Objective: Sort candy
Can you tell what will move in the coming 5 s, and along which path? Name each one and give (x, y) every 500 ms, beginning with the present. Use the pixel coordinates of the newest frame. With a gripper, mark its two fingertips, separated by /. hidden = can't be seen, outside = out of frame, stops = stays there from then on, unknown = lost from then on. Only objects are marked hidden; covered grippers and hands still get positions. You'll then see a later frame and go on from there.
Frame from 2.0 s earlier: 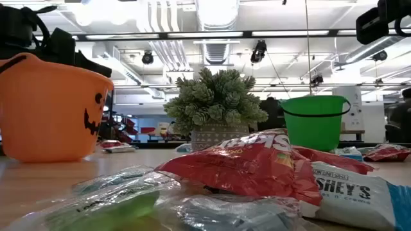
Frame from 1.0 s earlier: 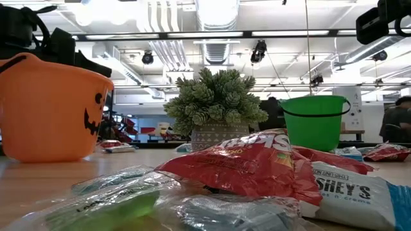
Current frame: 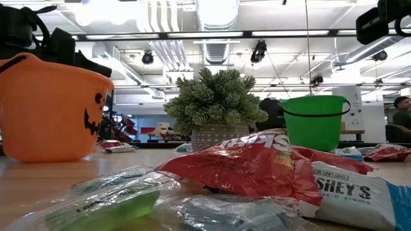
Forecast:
robot's left gripper: (111, 77)/(111, 74) (111, 77)/(111, 74) (111, 77)/(111, 74) (110, 77)/(111, 74) (110, 78)/(111, 75) (111, 75)/(111, 72) (111, 75)/(112, 72) (111, 81)/(112, 77) (112, 74)/(114, 71) (115, 73)/(117, 70) (116, 50)/(116, 47)

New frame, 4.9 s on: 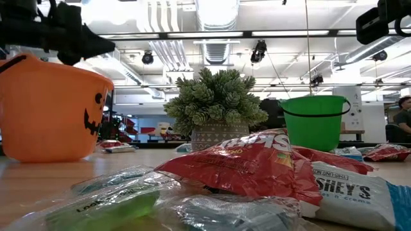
robot's left gripper: (116, 52)/(116, 49) (116, 40)/(116, 37) (119, 25)/(120, 21) (121, 29)/(122, 25) (121, 29)/(122, 25) (120, 26)/(121, 18) (115, 25)/(118, 18) (122, 31)/(125, 28) (147, 50)/(148, 50) (165, 54)/(164, 53) (171, 66)/(171, 63)
robot's right gripper: outside outside outside outside outside outside outside outside outside/(282, 15) (269, 24)/(284, 36) (268, 36)/(284, 46)

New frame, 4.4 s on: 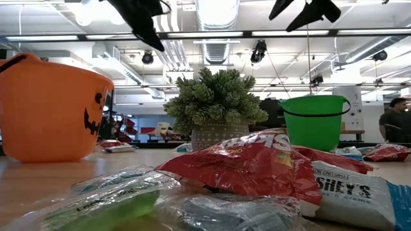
robot's left gripper: (163, 51)/(162, 49) (170, 66)/(170, 63) (186, 71)/(186, 67) (198, 82)/(197, 78) (200, 99)/(202, 95) (200, 117)/(204, 114) (203, 125)/(208, 122) (196, 130)/(204, 128) (198, 130)/(206, 128) (200, 130)/(208, 127) (195, 130)/(205, 127)
robot's right gripper: (271, 19)/(286, 32) (268, 35)/(283, 45) (272, 43)/(287, 50) (282, 49)/(297, 54) (282, 47)/(298, 53) stops

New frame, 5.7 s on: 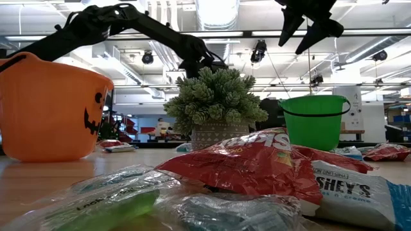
red candy packet: hidden hidden hidden hidden hidden (193, 79) (182, 50) (144, 29) (96, 28) (65, 45) hidden
robot's left gripper: (195, 136)/(207, 134) (196, 144)/(208, 143) (196, 149)/(201, 148) (197, 144)/(198, 144) (205, 119)/(205, 119) (190, 91)/(190, 91) (183, 56)/(183, 56) (150, 27)/(150, 27) (95, 34)/(95, 34) (65, 52)/(63, 48) (70, 52)/(64, 41)

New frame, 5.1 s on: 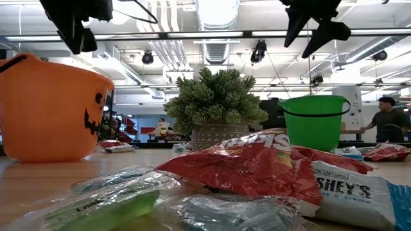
blue and white candy bar: (347, 155) (347, 155) (347, 155) (347, 155) (347, 155) (347, 155) (346, 153) (341, 148) (305, 94) (306, 78) (311, 79)
red candy packet: (387, 153) (387, 153) (387, 153) (387, 153) (387, 153) (387, 153) (382, 152) (372, 153) stops
robot's left gripper: (72, 53)/(66, 41) (76, 52)/(68, 41) (75, 47)/(67, 37) (73, 43)/(64, 33) (74, 42)/(64, 33) (73, 42)/(63, 32) (73, 42)/(63, 32) (73, 42)/(64, 32) (75, 45)/(67, 36) (87, 48)/(83, 38) (108, 28)/(108, 20)
robot's right gripper: (288, 44)/(303, 56) (314, 57)/(339, 64) (316, 88)/(346, 90) (323, 114)/(359, 112) (327, 130)/(367, 130) (328, 145)/(369, 148) (335, 148)/(360, 150) (337, 138)/(338, 138) (299, 85)/(300, 86) (305, 70)/(306, 70) (310, 79)/(311, 80)

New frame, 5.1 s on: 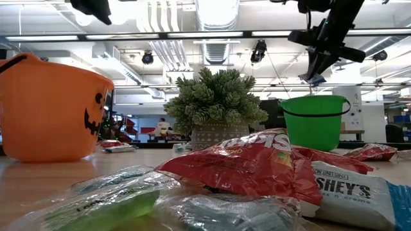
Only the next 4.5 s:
robot's left gripper: (107, 25)/(108, 17) (108, 19)/(109, 13) (107, 23)/(109, 19) (105, 25)/(108, 21) (103, 24)/(107, 21) (104, 24)/(107, 22) (101, 18)/(101, 14) (90, 7)/outside (85, 0)/outside outside
robot's right gripper: (310, 81)/(311, 81) (310, 83)/(313, 84) (303, 82)/(312, 85) (277, 60)/(284, 65) (272, 55)/(278, 60) (260, 36)/(263, 43) (249, 14)/(251, 24) (234, 12)/(238, 24) outside outside/(250, 11)

